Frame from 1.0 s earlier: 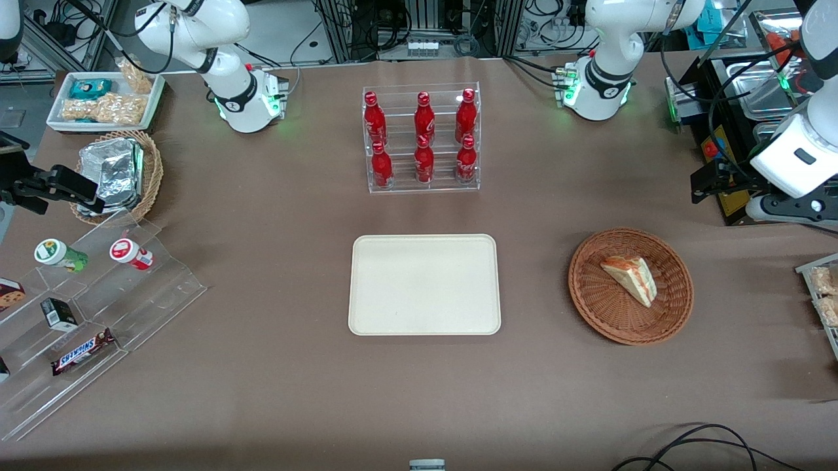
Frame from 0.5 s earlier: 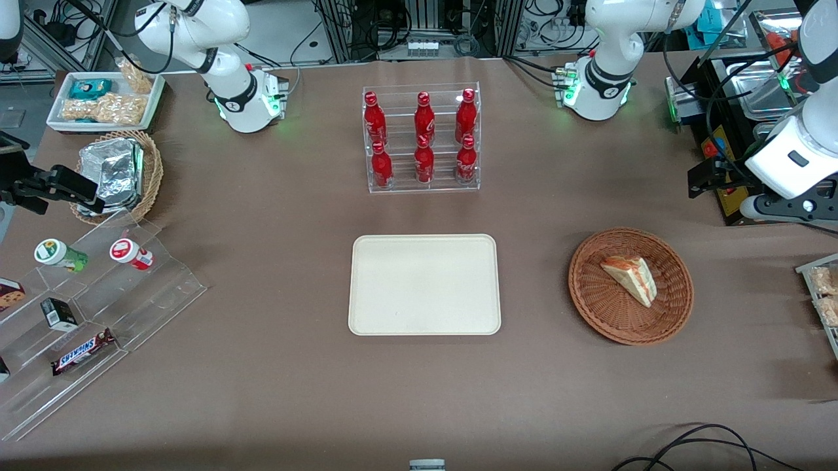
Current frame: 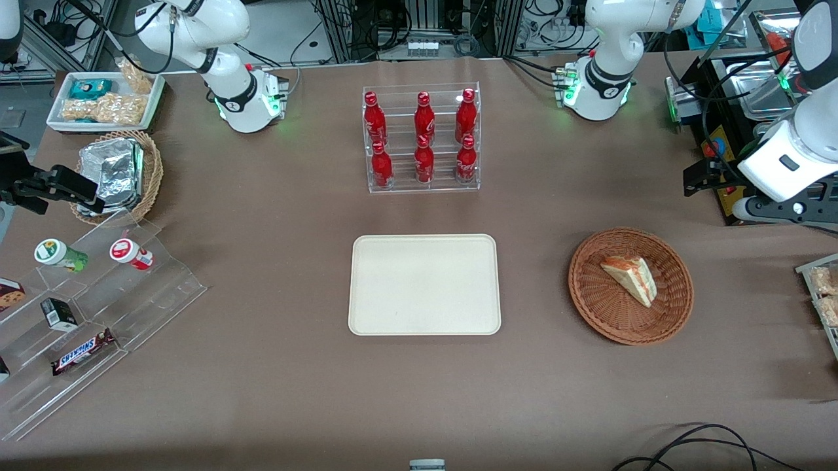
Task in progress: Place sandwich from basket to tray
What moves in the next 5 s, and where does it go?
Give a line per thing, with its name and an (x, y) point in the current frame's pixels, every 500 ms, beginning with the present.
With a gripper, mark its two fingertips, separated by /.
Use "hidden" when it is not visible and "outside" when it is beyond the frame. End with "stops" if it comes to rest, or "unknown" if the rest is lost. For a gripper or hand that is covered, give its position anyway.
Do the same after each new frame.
wedge sandwich: (631, 279) (631, 279) (631, 279) (631, 279) (631, 278) (616, 269) (557, 270) (471, 279) (454, 280) (437, 281) (426, 281)
gripper: (687, 192)/(741, 196) (664, 214)/(712, 218) (632, 252)/(671, 247) (630, 277)/(650, 249) (627, 278)/(638, 257) (641, 260)/(645, 254) (553, 260)/(558, 257) (461, 263)/(466, 261) (427, 261)/(433, 260) (422, 267)/(431, 266) (410, 260)/(446, 253)

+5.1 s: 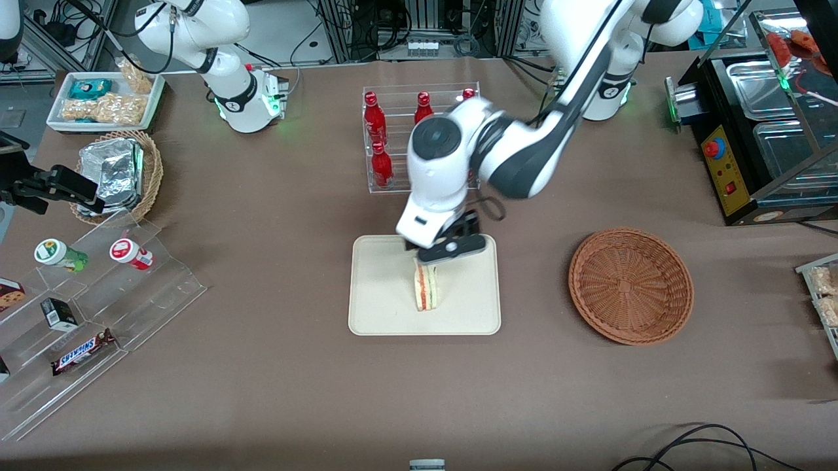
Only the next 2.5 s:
gripper: (421, 252)/(461, 243) (501, 248)/(542, 229) (576, 211)/(621, 197) (603, 178)/(651, 165) (645, 185)/(694, 174) (675, 183)/(725, 178)

